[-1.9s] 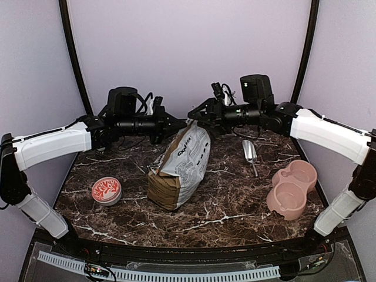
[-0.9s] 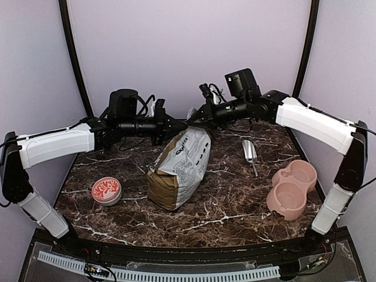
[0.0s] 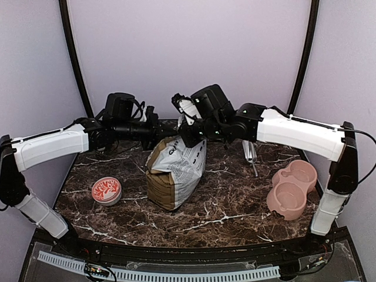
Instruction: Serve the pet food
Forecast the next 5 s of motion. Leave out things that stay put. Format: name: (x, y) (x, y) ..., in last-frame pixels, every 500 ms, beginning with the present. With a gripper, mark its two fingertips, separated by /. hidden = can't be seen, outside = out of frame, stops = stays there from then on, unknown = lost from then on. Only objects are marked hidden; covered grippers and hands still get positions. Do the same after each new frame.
brown and white pet food bag: (176, 170) (178, 168) (177, 163) stops
robot's left gripper: (176, 133)/(176, 133) (165, 127)/(165, 126) (165, 123)/(165, 123) (164, 118)/(164, 118) (154, 82)/(162, 78) (175, 114)/(188, 120) (182, 123)/(190, 129) (178, 120)/(178, 120) (170, 106)/(185, 110) (191, 125)/(204, 134) (187, 135)/(190, 138)
robot's right gripper: (184, 135)/(184, 135) (197, 150)/(198, 150) (200, 136)/(201, 136) (205, 81)/(205, 81) (208, 112)/(224, 111) (217, 140)/(234, 139) (217, 150)/(234, 150) (217, 148)/(235, 148) (217, 140)/(235, 141) (227, 140)/(245, 142) (228, 144)/(246, 146)

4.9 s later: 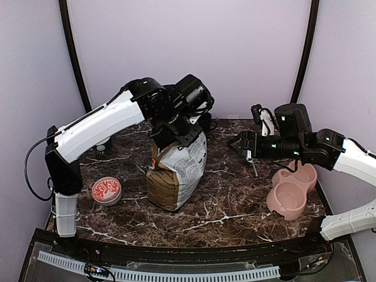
robot's left gripper: (187, 134)/(192, 139) (198, 134)/(198, 134) (185, 125)/(185, 125) (160, 78)/(170, 75) (151, 108)/(163, 110) (162, 119)/(175, 124) (171, 127)/(171, 128) (168, 127)/(168, 128) (165, 129)/(165, 129) (166, 130)/(166, 130) (162, 129)/(162, 129)
robot's right gripper: (228, 144)/(246, 145) (229, 142)/(247, 144) (229, 134)/(247, 138) (217, 105)/(235, 112) (175, 118)/(198, 119) (169, 132)/(192, 128) (178, 129)/(202, 125) (178, 122)/(201, 119) (177, 132)/(197, 125) (188, 126)/(196, 123) (210, 117)/(210, 117)

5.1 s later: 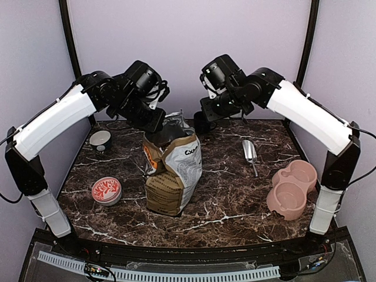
robot's left gripper: (161, 129)/(162, 129) (165, 116)/(175, 122) (181, 122)/(185, 133) (178, 106)/(179, 119) (187, 124)/(186, 133) (190, 124)/(190, 124) (207, 117)/(206, 123) (157, 46)/(173, 69) (153, 81)/(172, 93) (149, 114)/(163, 119) (157, 121)/(162, 123)
robot's right gripper: (208, 113)/(210, 112) (190, 111)/(207, 107) (226, 117)/(247, 115) (226, 125)/(248, 124) (228, 125)/(249, 124) (230, 128)/(250, 127) (225, 126)/(245, 127) (223, 124)/(242, 125) (209, 96)/(227, 98) (183, 113)/(203, 109) (178, 119)/(196, 114)

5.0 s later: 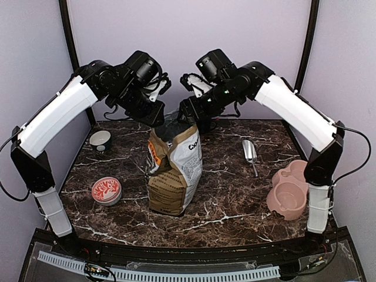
robot's left gripper: (157, 121)/(162, 123) (161, 123)/(162, 123) (158, 122)/(158, 122) (153, 121)/(154, 121) (146, 119)/(149, 120) (140, 106)/(150, 107) (172, 125)/(187, 133) (170, 135)/(187, 144) (178, 147)/(180, 148) (186, 150)/(186, 150) (176, 106)/(186, 110)
robot's right gripper: (179, 121)/(196, 116) (189, 118)/(194, 117) (197, 116)/(197, 116) (195, 114)/(195, 113) (189, 111)/(190, 111) (231, 71)/(244, 72) (266, 129)/(280, 130) (267, 139)/(281, 141) (268, 141)/(282, 143) (266, 141)/(280, 143) (265, 143)/(279, 145)

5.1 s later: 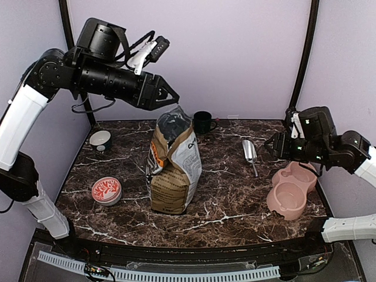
pink double pet bowl: (292, 189) (292, 189) (292, 189) (290, 188) (283, 186) (270, 184) (260, 185) (258, 189) stops
metal scoop: (250, 154) (250, 154) (250, 154) (250, 154) (250, 154) (246, 153) (238, 153) (239, 153) (243, 153) stops
robot's left gripper: (168, 96)/(178, 100) (141, 114)/(160, 123) (127, 134)/(149, 146) (119, 133)/(141, 144) (122, 133)/(144, 144) (124, 133)/(146, 144) (125, 132)/(146, 143) (123, 131)/(144, 141) (127, 132)/(148, 142) (124, 131)/(145, 140) (118, 128)/(143, 138)
robot's right gripper: (266, 143)/(280, 146) (272, 160)/(288, 163) (274, 170)/(287, 171) (273, 174)/(279, 174) (267, 173)/(271, 173) (249, 173)/(253, 172) (238, 174)/(241, 174) (240, 180)/(244, 179) (233, 156)/(246, 155) (244, 142)/(258, 143) (248, 149)/(259, 151)

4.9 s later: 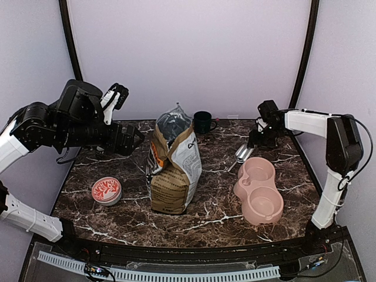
metal scoop: (243, 153) (242, 154) (239, 149) (231, 135) (222, 123) (222, 130) (225, 139) (225, 146) (226, 150) (226, 154) (223, 147)
robot's left gripper: (119, 129)/(144, 138) (120, 124)/(146, 134) (128, 120)/(152, 130) (131, 111)/(154, 120) (151, 98)/(172, 104) (177, 101)/(197, 106) (191, 117)/(209, 121) (206, 131)/(218, 134) (213, 138)/(217, 139) (213, 145)/(214, 145) (210, 139)/(211, 139)
robot's right gripper: (249, 147)/(260, 149) (247, 149)/(254, 151) (245, 149)/(246, 149) (235, 131)/(236, 131) (221, 113)/(222, 113) (223, 116)/(223, 116) (228, 129)/(228, 128) (226, 134)/(226, 133) (225, 136)/(225, 135) (222, 146)/(227, 140) (219, 141)/(234, 131)

